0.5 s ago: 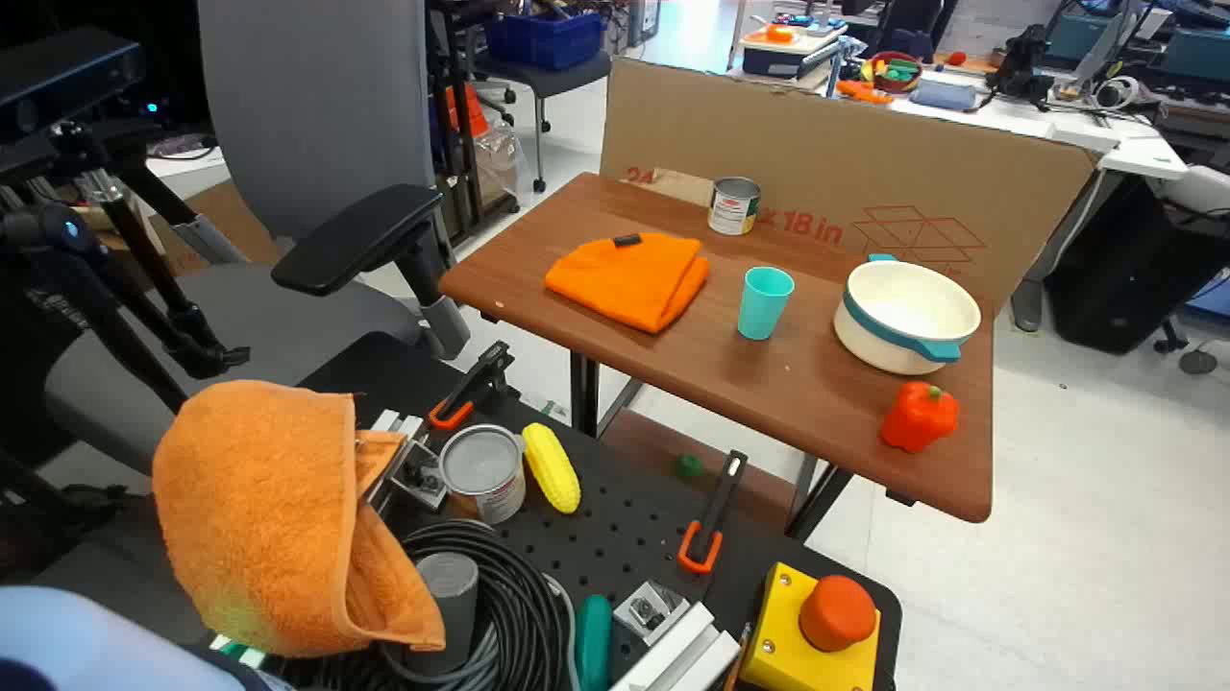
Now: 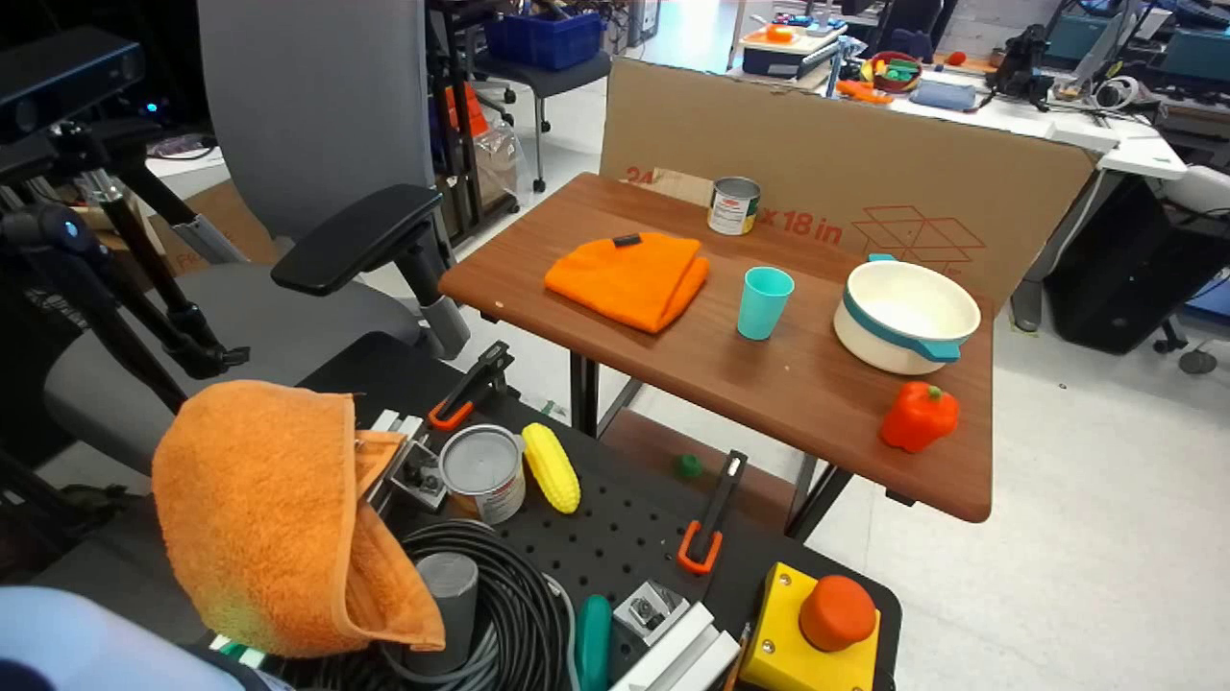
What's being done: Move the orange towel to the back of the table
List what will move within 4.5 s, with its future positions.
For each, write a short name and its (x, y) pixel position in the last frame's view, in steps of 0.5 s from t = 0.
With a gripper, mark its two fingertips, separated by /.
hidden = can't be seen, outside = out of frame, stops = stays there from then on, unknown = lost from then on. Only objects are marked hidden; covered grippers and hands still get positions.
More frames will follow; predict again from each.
folded orange towel: (628, 278) (628, 278) (628, 278) (628, 278) (628, 278) (628, 278) (628, 278) (627, 276) (626, 254) (625, 228)
gripper: outside/(873, 10) outside/(873, 10) outside/(873, 10) (1073, 9)/(863, 22) (856, 117)/(732, 100) (722, 213)/(634, 192) (690, 279)/(617, 257) (684, 299)/(618, 279) (674, 295)/(613, 282) (659, 245)/(601, 237)

